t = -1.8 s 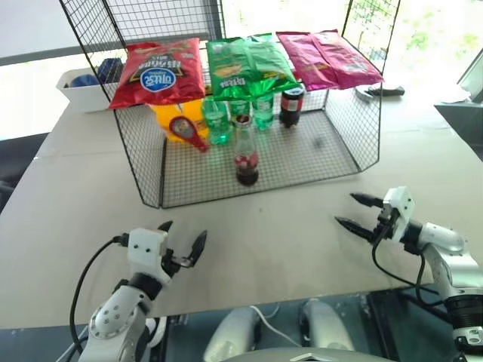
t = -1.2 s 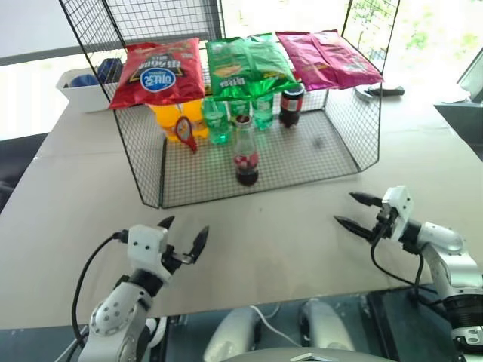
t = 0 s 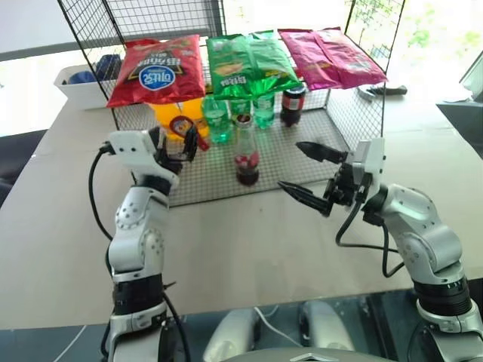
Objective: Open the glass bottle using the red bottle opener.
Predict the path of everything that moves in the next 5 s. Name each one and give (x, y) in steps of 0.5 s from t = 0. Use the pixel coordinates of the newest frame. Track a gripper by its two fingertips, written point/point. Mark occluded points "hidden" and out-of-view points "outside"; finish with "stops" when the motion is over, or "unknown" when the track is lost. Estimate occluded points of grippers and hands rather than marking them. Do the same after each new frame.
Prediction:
red bottle opener: (188, 131) (186, 128) (186, 128) (190, 125) (204, 134) (227, 163) (253, 185) (264, 190) (277, 184) (314, 149) (320, 138)
left gripper: (159, 126)/(194, 124) (171, 126)/(205, 126) (181, 123)/(200, 122) (189, 116)/(196, 115) (207, 124)/(213, 125) (238, 151)/(243, 154) (266, 172)/(271, 175) (278, 181)/(284, 184) (267, 186)/(276, 195) (230, 166)/(256, 176) (229, 147)/(258, 161)
right gripper: (295, 144)/(277, 182) (297, 145)/(279, 182) (299, 145)/(279, 183) (300, 146)/(280, 183) (296, 155)/(278, 191) (286, 179)/(274, 211) (265, 204)/(261, 235) (263, 213)/(260, 224) (274, 205)/(271, 210) (306, 165)/(302, 169) (311, 153)/(306, 157)

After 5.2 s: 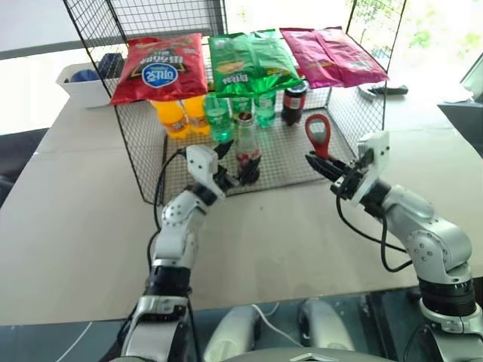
red bottle opener: (318, 137) (315, 135) (320, 131) (320, 131) (317, 132) (310, 133) (297, 140) (291, 144) (287, 147) (278, 155) (275, 155)
glass cola bottle: (246, 152) (244, 148) (263, 170) (269, 181) stops
red bottle cap: (244, 117) (239, 113) (263, 136) (273, 149) (270, 153) (268, 152) stops
left gripper: (233, 140)/(261, 156) (235, 137)/(262, 146) (256, 159)/(283, 175) (265, 159)/(289, 183) (263, 152)/(290, 175) (261, 155)/(288, 173) stops
right gripper: (309, 152)/(305, 155) (307, 149)/(303, 154) (311, 146)/(306, 149) (311, 145)/(306, 149) (309, 146)/(304, 150) (303, 147)/(298, 151) (294, 150)/(289, 155) (292, 147)/(287, 153) (291, 146)/(285, 152) (285, 147)/(284, 158) (281, 146)/(280, 157)

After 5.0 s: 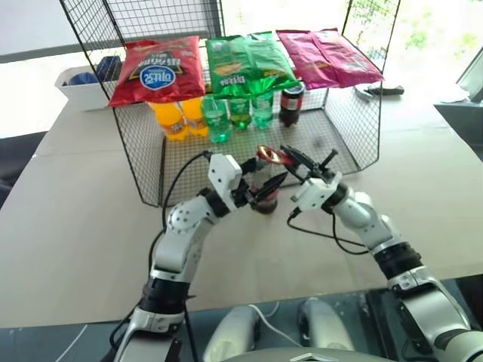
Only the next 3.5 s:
red bottle opener: (275, 155) (278, 151) (283, 144) (283, 140) (276, 153) (279, 149) (284, 139) (290, 130)
right gripper: (281, 146)/(280, 157) (285, 134)/(282, 140) (291, 120)/(288, 125) (290, 124)/(287, 132) (282, 141)/(280, 149) (286, 136)/(283, 144) (290, 130)/(286, 137) (295, 123)/(290, 131)

